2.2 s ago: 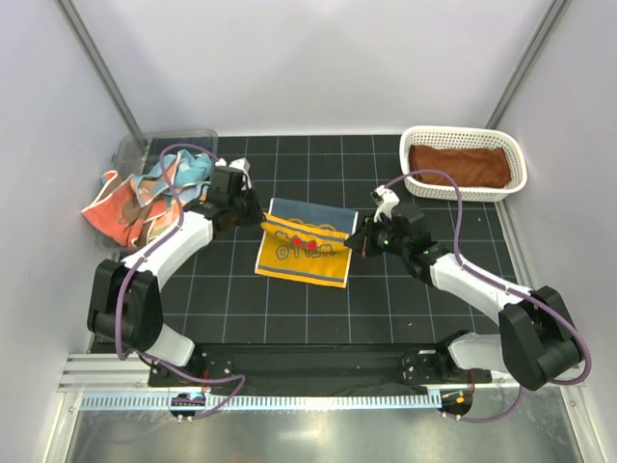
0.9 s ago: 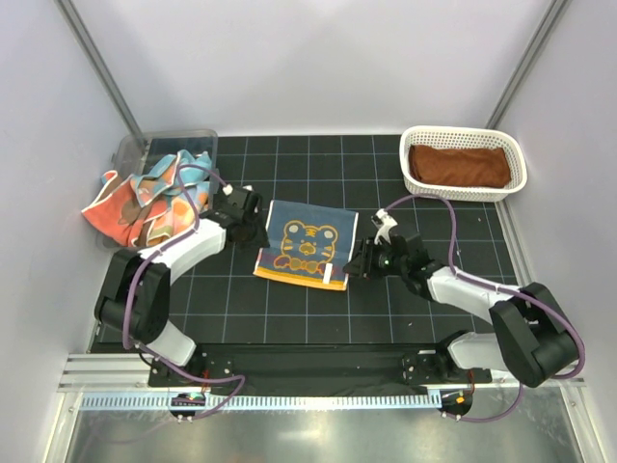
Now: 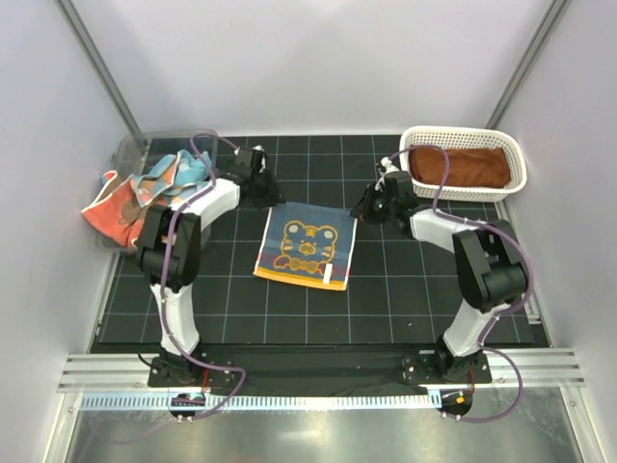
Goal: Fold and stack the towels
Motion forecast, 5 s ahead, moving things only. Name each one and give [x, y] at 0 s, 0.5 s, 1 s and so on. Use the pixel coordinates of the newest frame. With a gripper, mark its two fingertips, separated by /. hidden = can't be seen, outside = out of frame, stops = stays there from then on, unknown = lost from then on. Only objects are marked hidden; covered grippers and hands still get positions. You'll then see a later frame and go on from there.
blue and yellow tiger towel: [307, 246] [306, 243] [306, 241] [306, 240] [307, 239] [311, 235] [314, 226] [314, 234] [311, 239] stops
robot's left gripper: [277, 204]/[284, 201] [280, 196]/[289, 192] [275, 170]/[287, 169] [276, 192]/[284, 193] [281, 195]/[281, 196] [283, 190]/[283, 190] [283, 180]/[283, 180] [277, 198]/[277, 198] [270, 211]/[270, 211] [265, 230]/[265, 230] [259, 227]/[269, 225]
robot's right gripper: [352, 214]/[353, 214] [353, 210]/[356, 210] [346, 202]/[357, 202] [350, 214]/[359, 213] [353, 215]/[356, 214] [361, 206]/[361, 206] [366, 198]/[366, 198] [358, 220]/[358, 220] [348, 252]/[348, 252] [348, 262]/[348, 262] [344, 255]/[352, 255]

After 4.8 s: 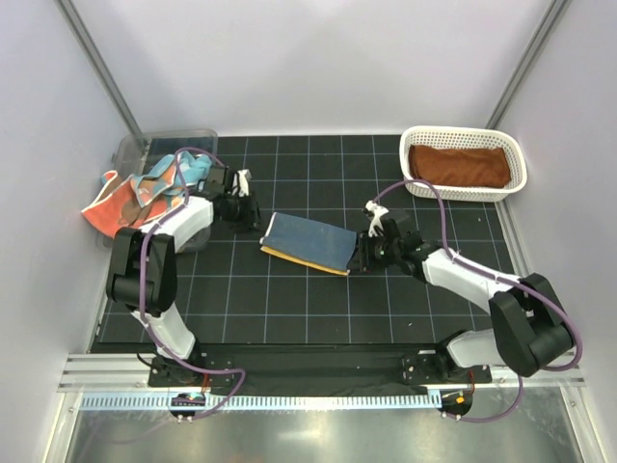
blue and yellow tiger towel: [309, 243] [309, 243] [308, 244] [308, 244] [307, 242] [316, 229] [343, 197] [374, 172] [424, 156] [439, 157] [452, 161]
robot's left gripper: [253, 232]/[264, 230] [270, 235]/[280, 233] [269, 215]/[282, 212] [277, 217]/[290, 213] [271, 204]/[284, 199] [243, 205]/[260, 201] [240, 224]/[257, 221] [243, 226]/[260, 223] [245, 227]/[262, 224] [247, 225]/[265, 222] [250, 225]/[268, 222]
robot's right gripper: [347, 266]/[355, 266] [335, 253]/[342, 254] [338, 258]/[345, 259] [341, 246]/[359, 255] [339, 252]/[355, 260] [347, 244]/[347, 244] [372, 183]/[372, 183] [407, 152]/[407, 152] [462, 147]/[462, 147] [480, 144]/[480, 144] [478, 154]/[492, 157]

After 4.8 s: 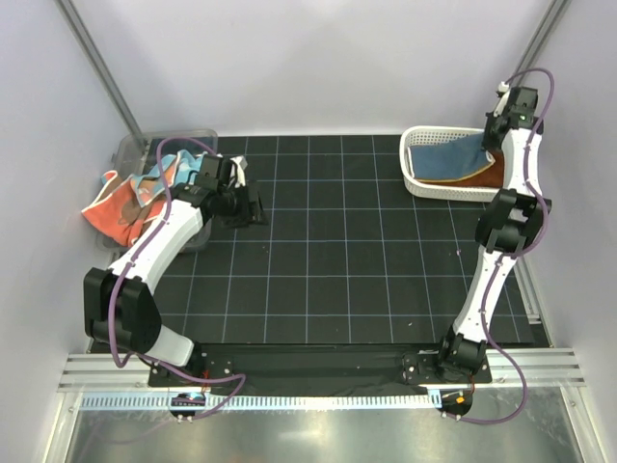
light blue polka dot towel: [176, 176] [176, 176] [176, 176] [176, 176] [176, 176] [176, 176] [176, 176] [176, 176] [176, 176] [179, 174] [271, 231]
robot's left gripper: [249, 225]/[267, 222] [246, 217]/[264, 213] [155, 201]/[176, 187] [152, 203]/[170, 195] [159, 195]/[159, 195] [148, 170]/[165, 166] [161, 183]/[175, 181] [160, 180]/[175, 178] [153, 189]/[165, 188] [164, 177]/[164, 177] [256, 165]/[256, 165]
robot's right gripper: [483, 149]/[485, 149] [479, 149]/[499, 154] [357, 153]/[389, 156] [344, 171]/[374, 174] [341, 179]/[370, 181] [333, 182]/[362, 183] [333, 185]/[362, 185] [332, 185]/[361, 185] [331, 187]/[360, 187] [332, 185]/[360, 185] [364, 186]/[396, 189]

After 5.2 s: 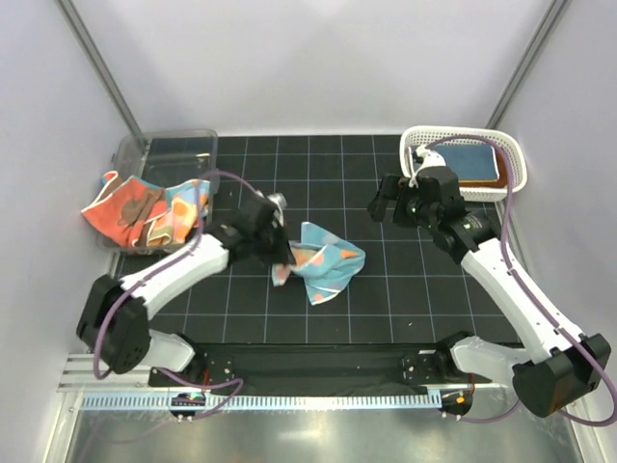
light blue polka dot towel: [321, 262] [316, 273] [316, 273] [317, 273] [321, 270] [333, 269] [339, 268] [339, 268] [339, 268] [338, 253] [355, 237]
robot's left gripper: [294, 260]/[294, 260] [303, 264]/[321, 264] [264, 241]/[282, 235] [252, 239]/[270, 233] [254, 228]/[275, 221] [306, 233]/[321, 231] [341, 216]/[354, 218] [346, 217]/[361, 219] [359, 227]/[365, 227] [349, 219]/[349, 219] [312, 178]/[312, 178]
robot's right gripper: [369, 208]/[402, 212] [352, 235]/[376, 240] [310, 220]/[329, 217] [310, 230]/[318, 227] [334, 217]/[334, 217] [367, 238]/[367, 238] [421, 252]/[421, 252] [424, 254]/[424, 254] [421, 252]/[421, 252] [408, 221]/[408, 221] [409, 186]/[409, 186]

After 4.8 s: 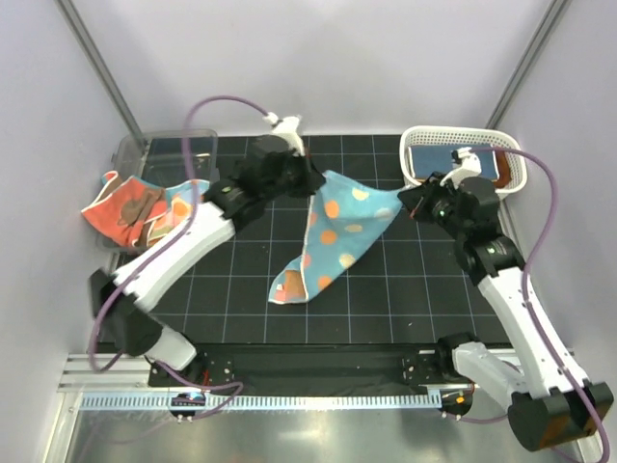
light blue polka dot towel: [335, 233] [379, 242] [354, 242] [322, 211] [321, 204] [317, 227] [320, 225] [321, 207] [318, 206] [318, 216] [318, 228]
robot's left gripper: [325, 179]/[325, 179] [328, 214]/[328, 214] [297, 174]/[297, 174] [282, 141]/[282, 141] [281, 146]/[281, 146] [269, 190]/[269, 190] [282, 148]/[282, 148] [276, 133]/[276, 133] [280, 134]/[280, 134] [279, 166]/[279, 166] [282, 191]/[282, 191]
robot's right gripper: [400, 194]/[400, 194] [430, 189]/[430, 189] [422, 165]/[422, 165] [357, 153]/[357, 153] [356, 146]/[356, 146] [371, 202]/[371, 202] [369, 158]/[369, 158] [348, 135]/[348, 135] [351, 129]/[351, 129] [352, 171]/[352, 171] [356, 197]/[356, 197]

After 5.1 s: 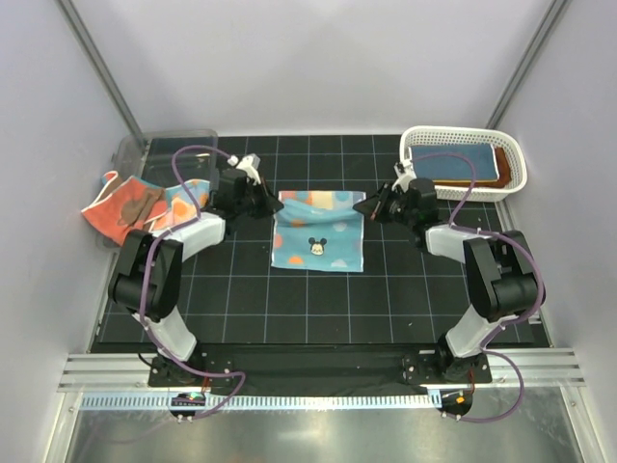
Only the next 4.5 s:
robot's left gripper: [282, 204]/[282, 204] [283, 219]/[283, 219] [279, 244]/[288, 242] [270, 241]/[287, 236] [287, 250]/[302, 246] [277, 269]/[290, 266] [275, 273]/[289, 268] [284, 279]/[296, 274] [288, 276]/[290, 275] [286, 275]/[286, 275]
robot's right gripper: [355, 207]/[355, 207] [355, 220]/[355, 220] [353, 249]/[360, 251] [364, 239]/[376, 245] [355, 241]/[364, 245] [371, 272]/[378, 274] [374, 264]/[382, 268] [367, 268]/[377, 272] [370, 270]/[372, 271] [373, 269]/[373, 269]

